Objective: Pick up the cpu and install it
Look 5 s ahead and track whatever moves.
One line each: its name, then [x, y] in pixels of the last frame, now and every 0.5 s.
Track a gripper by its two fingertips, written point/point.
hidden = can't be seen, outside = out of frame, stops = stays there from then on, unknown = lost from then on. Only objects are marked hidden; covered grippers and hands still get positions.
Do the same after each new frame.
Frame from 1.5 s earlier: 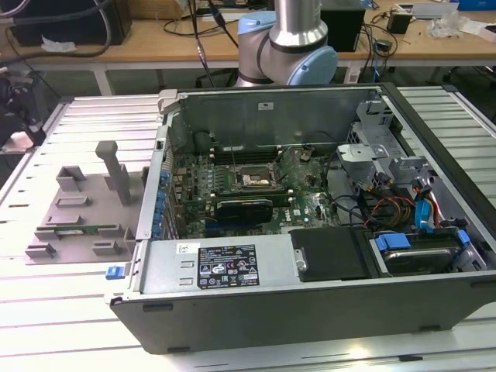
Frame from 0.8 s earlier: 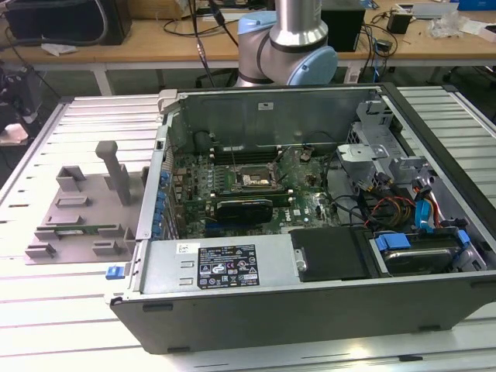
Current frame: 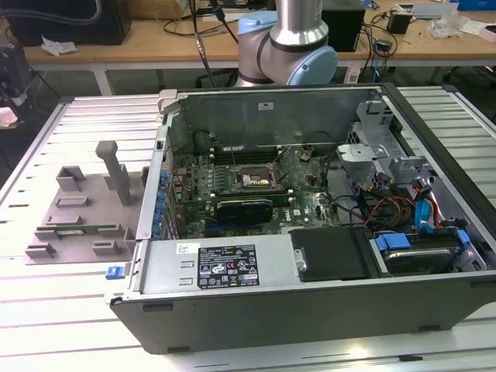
square silver CPU: [2, 118] [3, 115] [5, 113] [7, 111] [15, 110] [23, 110] [32, 110] [41, 109] [50, 109] [61, 108] [71, 108]
gripper: [23, 117]/outside [18, 108]/outside [24, 108]/outside [29, 108]/outside [36, 108]/[3, 109] [44, 107]/[10, 109] [52, 107]/[19, 108] [62, 107]/[29, 108] [73, 107]/[39, 108] [82, 107]/[49, 108] [93, 107]/[60, 108]

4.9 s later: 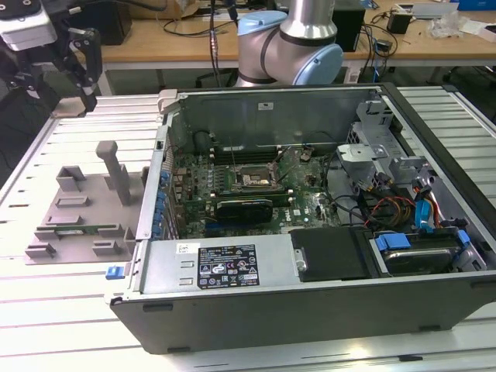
square silver CPU: [69, 108] [79, 107] [89, 107] [100, 106] [114, 106] [127, 105] [140, 105] [153, 104] [164, 104] [175, 103] [191, 102]
gripper: [91, 107]/[58, 108] [101, 106]/[68, 108] [109, 106]/[76, 108] [121, 106]/[88, 107] [136, 106]/[103, 107] [151, 106]/[119, 107] [160, 106]/[128, 107] [172, 105]/[139, 107] [181, 105]/[149, 106] [194, 105]/[162, 106] [209, 105]/[178, 106]

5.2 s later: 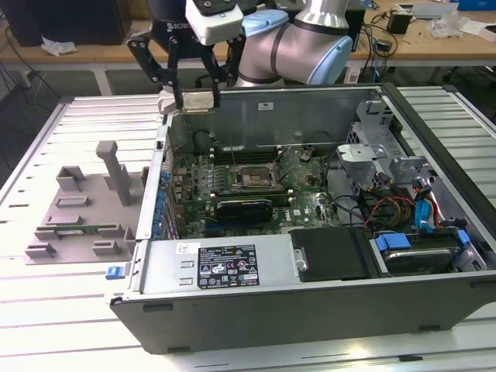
square silver CPU: [198, 102] [205, 102] [213, 102] [219, 103] [226, 109] [231, 116] [234, 122] [234, 127] [235, 132] [235, 136] [237, 141]
gripper: [216, 105]/[185, 106] [225, 105]/[194, 106] [233, 104]/[202, 106] [235, 105]/[203, 106] [244, 113]/[214, 114] [248, 118]/[218, 120] [250, 124]/[220, 125] [250, 128]/[222, 129] [250, 133]/[222, 134] [250, 138]/[223, 139] [251, 144]/[224, 145]

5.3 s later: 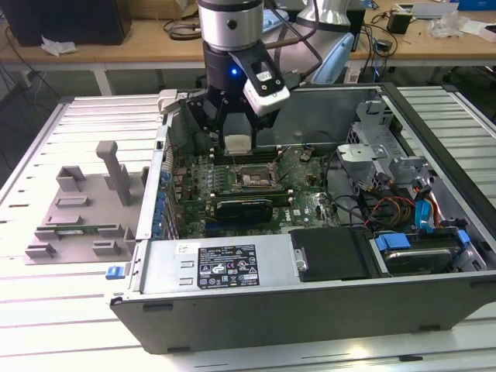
square silver CPU: [238, 145] [245, 149] [250, 152] [252, 154] [253, 157] [255, 159] stops
gripper: [252, 146]/[225, 147] [259, 151]/[232, 152] [264, 154]/[238, 155] [267, 158]/[242, 158] [269, 160]/[244, 161] [270, 163]/[246, 164] stops

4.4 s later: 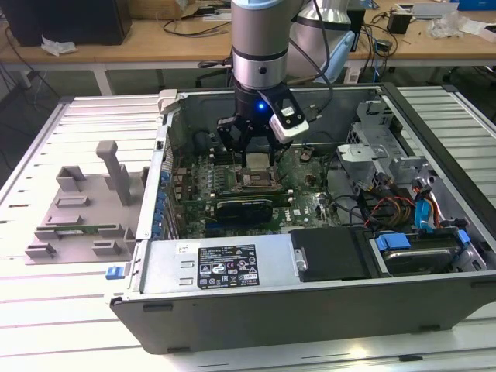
gripper: [269, 164]/[246, 165] [270, 164]/[246, 165] [270, 166]/[247, 164] [271, 167]/[248, 163] [271, 169]/[249, 162] [271, 170]/[250, 162] [270, 172]/[252, 161] [269, 173]/[253, 161] [268, 175]/[255, 161] stops

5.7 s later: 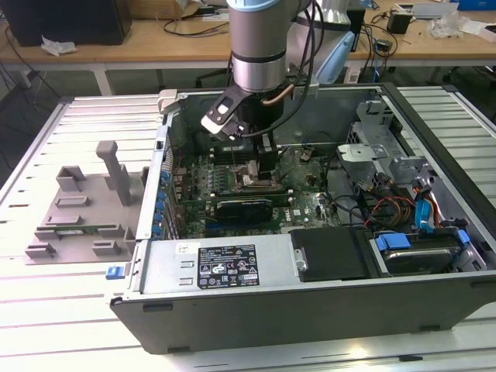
square silver CPU: [259, 167] [259, 169] [259, 170] [257, 172] [257, 173] [256, 174] stops
gripper: [263, 179]/[259, 162] [263, 180]/[259, 163] [263, 180]/[259, 164] [261, 183]/[257, 166] [261, 184]/[257, 168] [260, 183]/[256, 167] [258, 184]/[255, 169] stops

